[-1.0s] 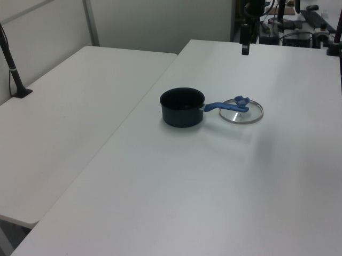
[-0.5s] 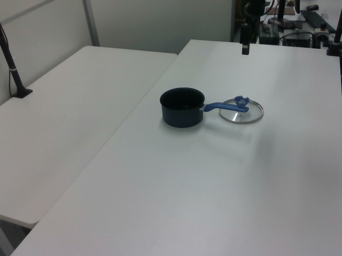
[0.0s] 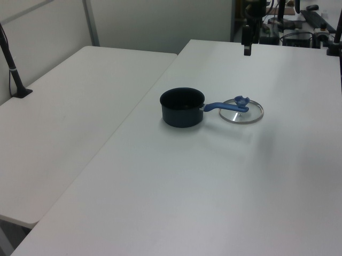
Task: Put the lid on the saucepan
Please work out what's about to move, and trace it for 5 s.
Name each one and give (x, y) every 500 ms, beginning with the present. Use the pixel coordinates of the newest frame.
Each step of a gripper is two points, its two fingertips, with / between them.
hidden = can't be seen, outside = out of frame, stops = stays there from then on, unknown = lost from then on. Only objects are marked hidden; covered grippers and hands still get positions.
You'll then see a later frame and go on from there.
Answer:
glass lid with blue knob: (242, 110) (242, 110) (242, 110) (241, 110) (237, 102) (216, 78) (187, 84) (181, 90) (183, 93) (182, 97) (181, 97)
gripper: (255, 44)/(248, 55) (259, 64)/(252, 75) (248, 91)/(243, 103) (246, 98)/(241, 107) (243, 94)/(238, 101) (224, 65)/(219, 71) (191, 76)/(187, 84) (188, 81)/(183, 89) (190, 83)/(186, 91) (192, 83)/(185, 94) (214, 63)/(208, 74)

